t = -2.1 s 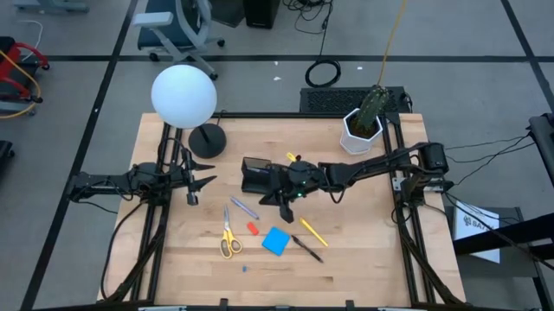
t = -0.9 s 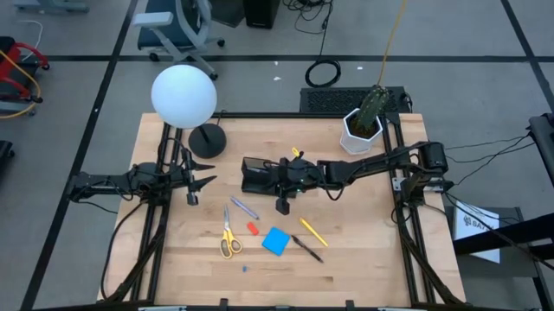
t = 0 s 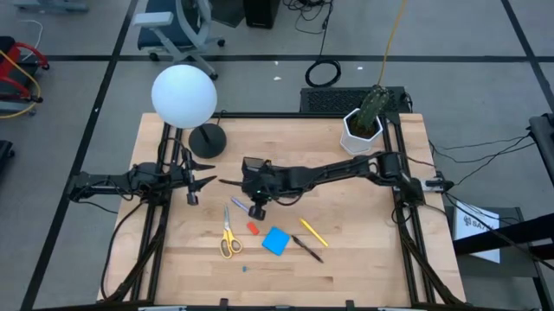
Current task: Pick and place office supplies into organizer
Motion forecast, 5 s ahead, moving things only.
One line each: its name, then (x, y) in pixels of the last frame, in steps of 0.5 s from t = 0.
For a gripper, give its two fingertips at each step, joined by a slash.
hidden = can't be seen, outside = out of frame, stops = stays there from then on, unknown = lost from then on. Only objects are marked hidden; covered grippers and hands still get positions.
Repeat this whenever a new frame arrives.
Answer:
purple pen: (244, 207) (244, 207) (244, 207) (244, 207) (244, 207) (244, 207) (244, 206) (244, 201) (244, 196) (244, 190) (256, 173)
robot's right gripper: (249, 196)/(249, 195) (247, 199)/(247, 199) (248, 211)/(249, 207) (250, 216)/(253, 209) (252, 214)/(253, 211) (252, 212)/(252, 211) (250, 207)/(250, 206) (245, 200)/(246, 199) (245, 198)/(245, 196) (252, 194)/(253, 193) (266, 179)/(266, 178)

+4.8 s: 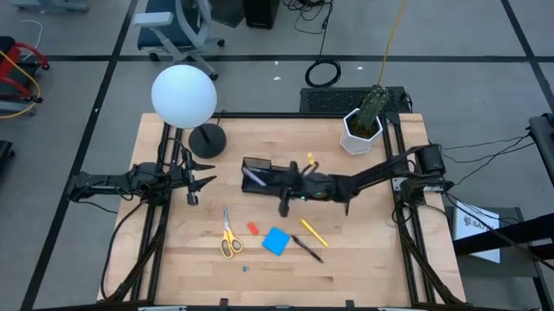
purple pen: (255, 178) (258, 166) (257, 160) (256, 157) (255, 156) (256, 162) (257, 168) stops
robot's right gripper: (263, 185)/(263, 183) (261, 170)/(262, 169) (258, 163)/(259, 162) (253, 158)/(254, 157) (255, 157)/(255, 155) (254, 160)/(256, 154) (254, 160)/(256, 152) (254, 160)/(256, 152) (251, 171)/(253, 162) (268, 164)/(273, 155) (294, 177)/(298, 168)

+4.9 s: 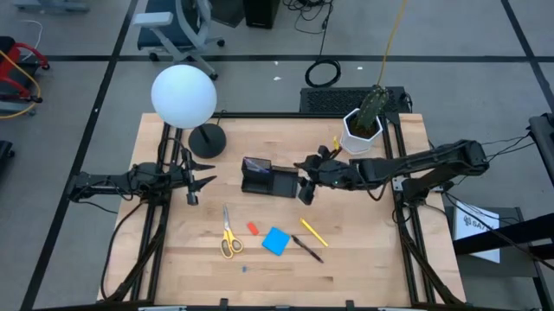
robot's right gripper: (290, 174)/(294, 165) (304, 185)/(310, 177) (312, 190)/(318, 182) (310, 209)/(316, 201) (312, 229)/(317, 220) (313, 231)/(318, 223) (312, 232)/(317, 224) (310, 233)/(315, 226) (311, 230)/(311, 229) (309, 228)/(310, 227) (296, 227)/(296, 226)

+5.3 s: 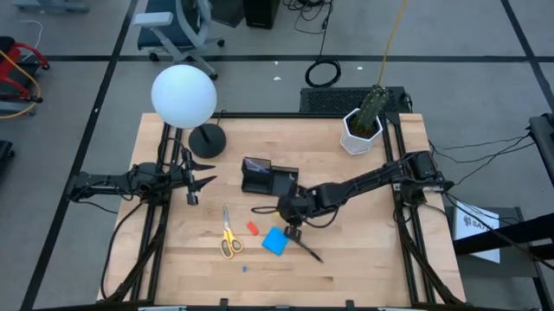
yellow pen: hidden (264, 196) (256, 181) (264, 166) (264, 163) (264, 161) (264, 161) (265, 164) (267, 168) stops
robot's right gripper: (285, 218)/(285, 217) (262, 197)/(262, 195) (249, 179)/(249, 177) (263, 160)/(264, 159) (263, 158)/(264, 157) (264, 156)/(264, 155) (263, 158)/(265, 154) (263, 158)/(265, 153) (263, 160)/(265, 155) (262, 168)/(263, 163) (266, 177)/(267, 172)

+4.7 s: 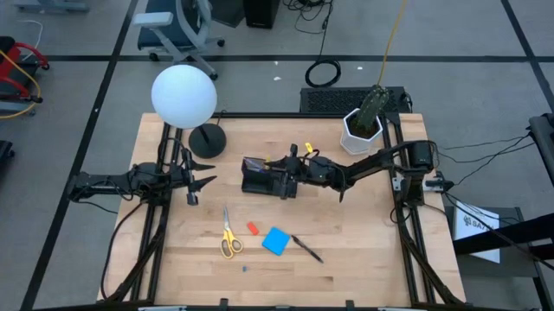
robot's right gripper: (263, 169)/(264, 164) (270, 184)/(270, 178) (285, 189)/(287, 184) (297, 218)/(299, 213) (296, 239)/(299, 235) (305, 244)/(307, 241) (300, 248)/(302, 245) (299, 243)/(302, 237) (300, 245)/(304, 239) (305, 244)/(307, 238) (306, 241)/(307, 240)

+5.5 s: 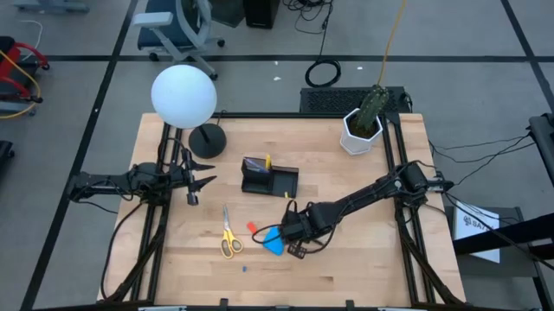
black pen: (308, 237) (309, 234) (309, 234) hidden hidden hidden hidden hidden (281, 213) (270, 193) (264, 171)
robot's right gripper: (301, 234)/(301, 234) (305, 231)/(305, 230) (313, 231)/(316, 225) (313, 237)/(317, 231) (315, 243)/(318, 237) (319, 242)/(323, 238) (320, 240)/(321, 239) (306, 231)/(306, 230) (285, 218)/(286, 217) (268, 195)/(268, 194) (264, 170)/(264, 169)

